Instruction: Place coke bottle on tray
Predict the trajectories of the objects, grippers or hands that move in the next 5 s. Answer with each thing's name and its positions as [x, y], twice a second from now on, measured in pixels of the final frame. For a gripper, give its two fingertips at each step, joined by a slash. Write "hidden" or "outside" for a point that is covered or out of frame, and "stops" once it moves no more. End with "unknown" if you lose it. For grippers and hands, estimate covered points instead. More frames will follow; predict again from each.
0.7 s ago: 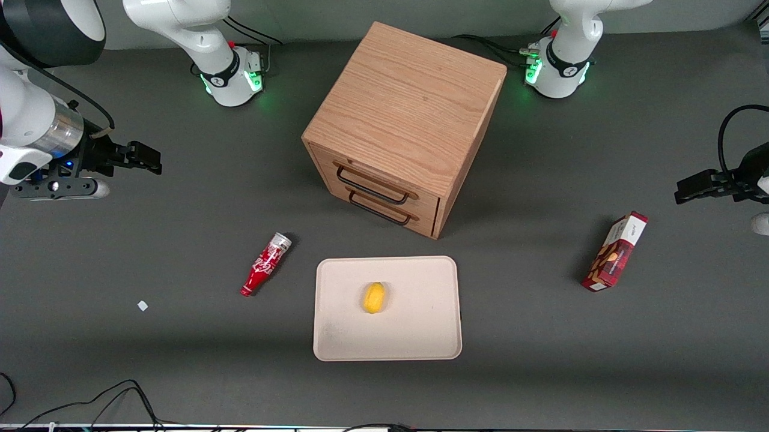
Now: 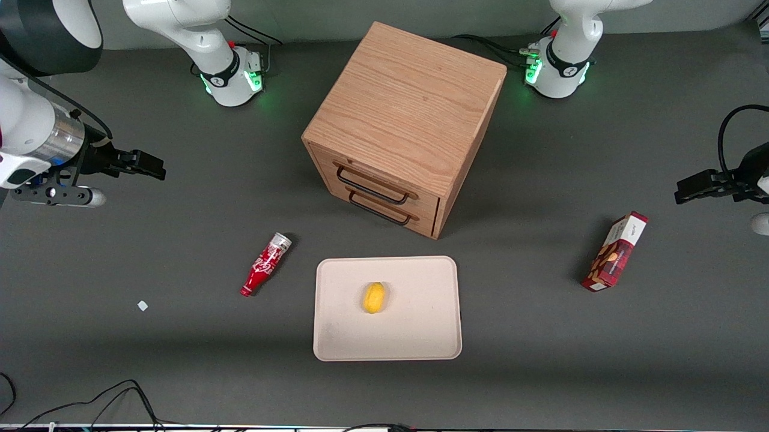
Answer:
red coke bottle: [267, 264] [267, 264] [267, 264] [267, 264] [267, 264] [267, 264] [267, 265] [266, 265] [246, 258] [212, 238] [196, 229]
gripper: [120, 173]/[163, 175] [146, 192]/[183, 202] [211, 214]/[241, 230] [242, 237]/[266, 254] [254, 247]/[277, 264] [260, 251]/[282, 268] [261, 253]/[283, 268] [266, 257]/[279, 266] [255, 253]/[269, 263] [206, 221]/[225, 230] [178, 208]/[200, 217]

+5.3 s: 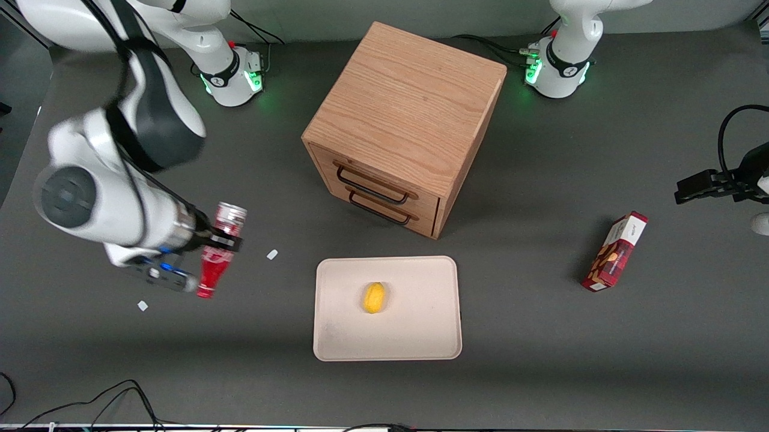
red coke bottle: [219, 248] [299, 296] [314, 307] [327, 316] stops
gripper: [213, 236]/[235, 243] [292, 286]/[312, 290] [313, 305]/[332, 305] [319, 309]/[337, 308] [318, 310]/[340, 310] [312, 311]/[345, 310] [312, 312]/[345, 311] [291, 296]/[326, 296] [227, 257]/[264, 258] [169, 222]/[210, 220] [139, 177]/[183, 175]

